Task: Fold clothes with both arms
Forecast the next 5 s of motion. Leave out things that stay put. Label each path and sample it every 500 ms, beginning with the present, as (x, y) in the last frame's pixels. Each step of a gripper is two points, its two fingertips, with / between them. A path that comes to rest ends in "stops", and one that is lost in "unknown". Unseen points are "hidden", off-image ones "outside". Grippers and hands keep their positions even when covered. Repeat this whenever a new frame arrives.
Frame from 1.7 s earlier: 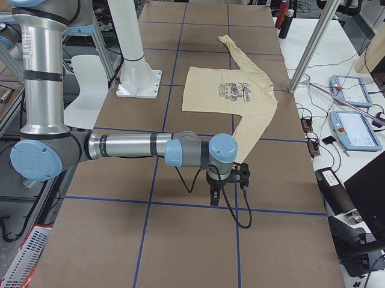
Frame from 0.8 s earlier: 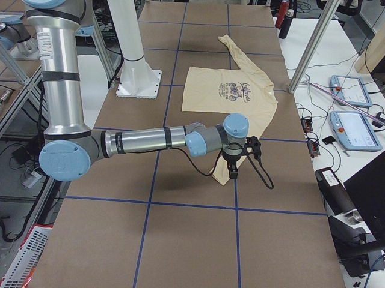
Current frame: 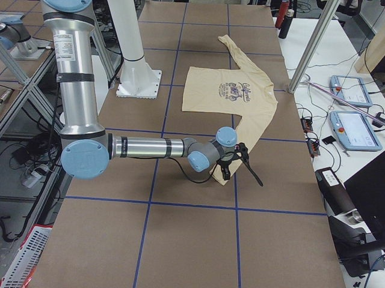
pale yellow long-sleeve shirt: (236, 99) (236, 99) (236, 99) (236, 99) (236, 99) (236, 98) (236, 98) (235, 96) (235, 93) stops
robot's right gripper: (221, 161)/(225, 177) (218, 164)/(222, 180) (217, 167)/(221, 182) (217, 170)/(220, 183) (217, 174)/(219, 181) (219, 175)/(219, 176) (229, 152)/(229, 152) (249, 110)/(249, 111) (258, 80)/(258, 81) (257, 58)/(258, 59) (254, 58)/(254, 58)

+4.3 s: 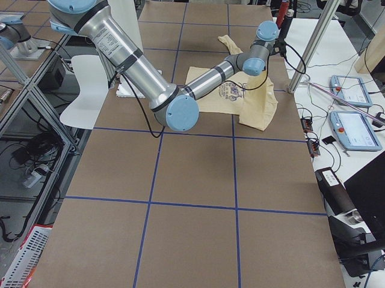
robot's left gripper: outside/(231, 0) outside/(231, 0) outside/(232, 1) outside/(235, 2) outside/(239, 1) outside/(241, 1) outside/(243, 1) outside/(244, 1) (245, 6)/(245, 11) (236, 20)/(237, 26) (223, 28)/(224, 34)
robot's right gripper: (258, 66)/(258, 66) (255, 56)/(255, 56) (253, 61)/(253, 61) (246, 67)/(246, 68) (241, 69)/(241, 69) (245, 67)/(245, 67) (249, 64)/(250, 66) (249, 56)/(252, 66) (251, 56)/(253, 66) (247, 66)/(247, 75) (241, 80)/(241, 90)

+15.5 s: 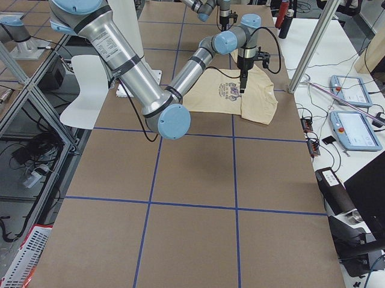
robot's left gripper: (223, 40)/(223, 40) (225, 39)/(225, 39) (236, 36)/(236, 36) (243, 34)/(243, 34) (243, 43)/(243, 43) (249, 57)/(249, 57) (243, 73)/(243, 73) (234, 86)/(234, 86) (235, 90)/(235, 90) (237, 87)/(236, 87) (234, 73)/(233, 73)
robot's right gripper: (242, 82)/(242, 93) (242, 83)/(242, 94) (241, 86)/(240, 97) (241, 86)/(240, 98) (240, 90)/(238, 101) (239, 93)/(238, 104) (239, 94)/(237, 105) (239, 95)/(237, 106) (239, 95)/(237, 106) (239, 94)/(237, 105) (229, 88)/(228, 100)

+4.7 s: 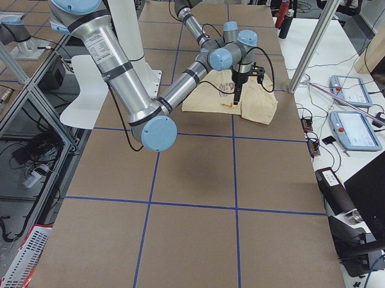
robot's left gripper: (237, 83)/(236, 84) (232, 64)/(231, 64) (225, 47)/(225, 46) (221, 43)/(221, 42) (221, 43)/(221, 43) (221, 44)/(221, 44) (220, 45)/(220, 45) (220, 45)/(220, 45) (216, 49)/(216, 50) (197, 61)/(198, 65) (192, 63)/(192, 66)
robot's right gripper: (236, 92)/(235, 104) (221, 86)/(220, 99) (204, 92)/(203, 104) (190, 98)/(190, 109) (186, 100)/(185, 110) (184, 103)/(184, 113) (184, 108)/(184, 112) (184, 106)/(184, 107) (186, 103)/(186, 104) (189, 101)/(189, 101) (191, 99)/(191, 100)

